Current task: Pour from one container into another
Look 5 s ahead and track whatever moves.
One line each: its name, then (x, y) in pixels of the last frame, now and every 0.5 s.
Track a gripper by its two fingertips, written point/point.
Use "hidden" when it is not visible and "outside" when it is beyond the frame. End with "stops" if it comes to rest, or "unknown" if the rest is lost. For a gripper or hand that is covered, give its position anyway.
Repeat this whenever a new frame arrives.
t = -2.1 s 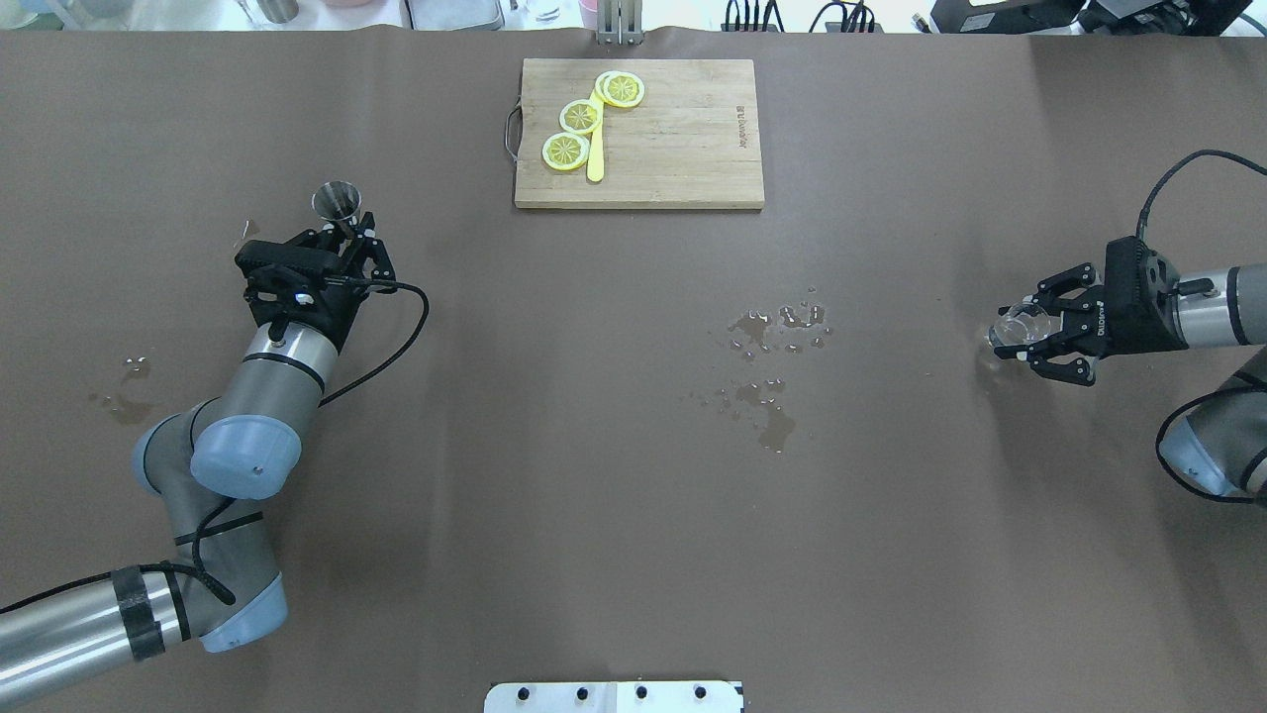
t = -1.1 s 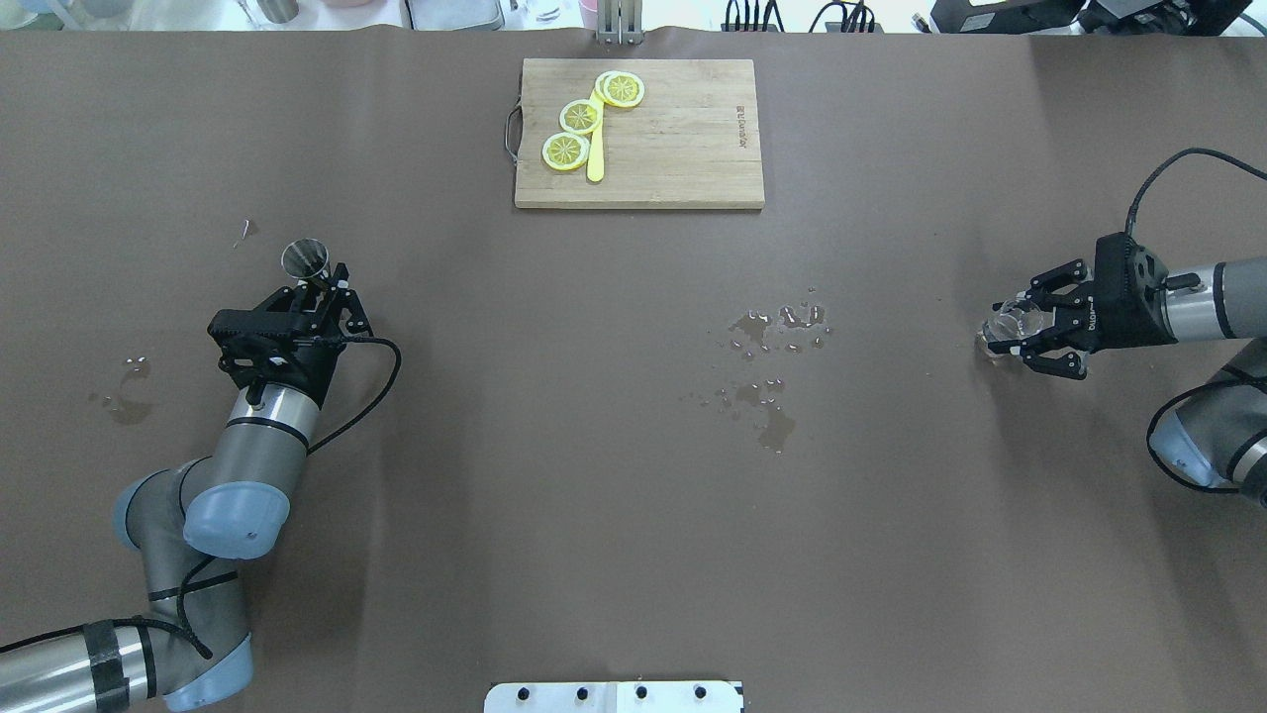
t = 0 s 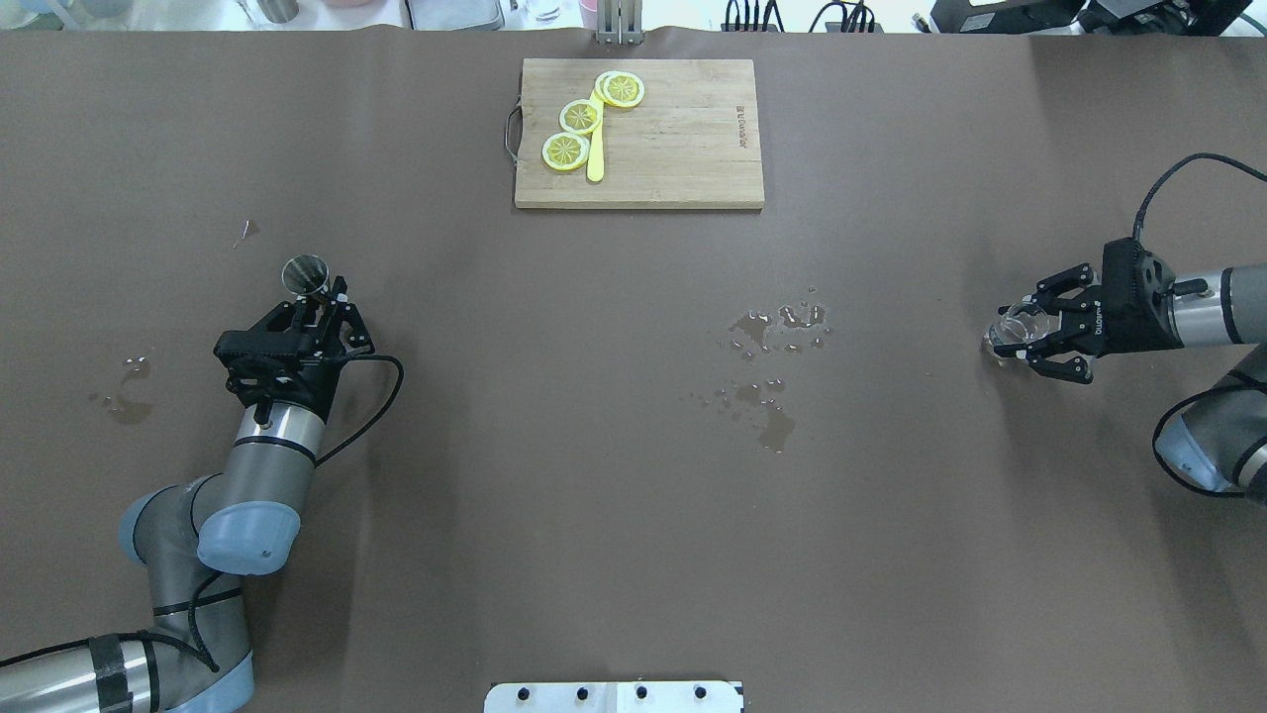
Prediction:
robot's left gripper: (328, 276)/(344, 277) (326, 276)/(347, 278) (323, 278)/(348, 279) (315, 279)/(353, 281) (293, 282)/(367, 284) (284, 296)/(360, 298) (252, 300)/(332, 303) (181, 267)/(278, 280) (187, 160)/(292, 183) (115, 63)/(218, 91) (14, 104)/(116, 116)
robot's right gripper: (997, 347)/(1001, 313) (996, 345)/(1000, 311) (1001, 358)/(1009, 297) (1003, 358)/(1011, 294) (1014, 343)/(1023, 278) (1028, 324)/(1038, 257) (1048, 288)/(1061, 225) (1070, 247)/(1097, 199) (1136, 229)/(1188, 206) (1243, 262)/outside outside

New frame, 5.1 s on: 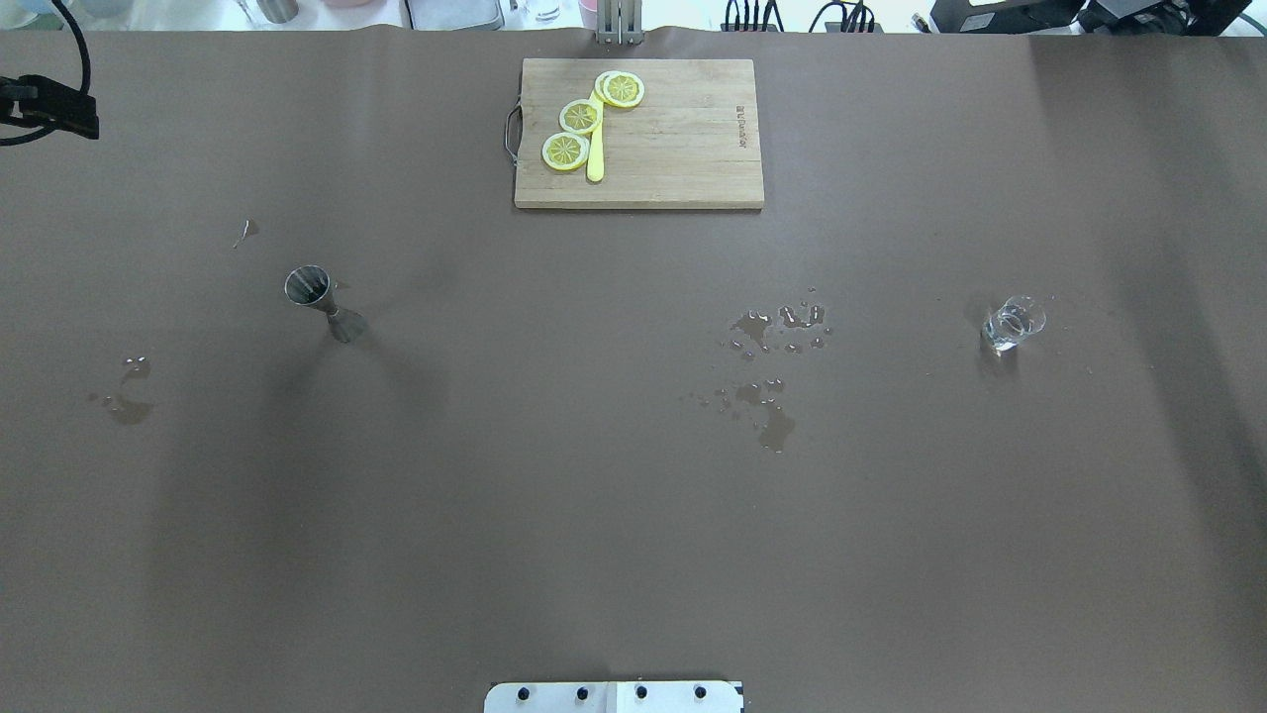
robot's left gripper: outside/(93, 132) outside outside outside outside outside outside outside outside stops

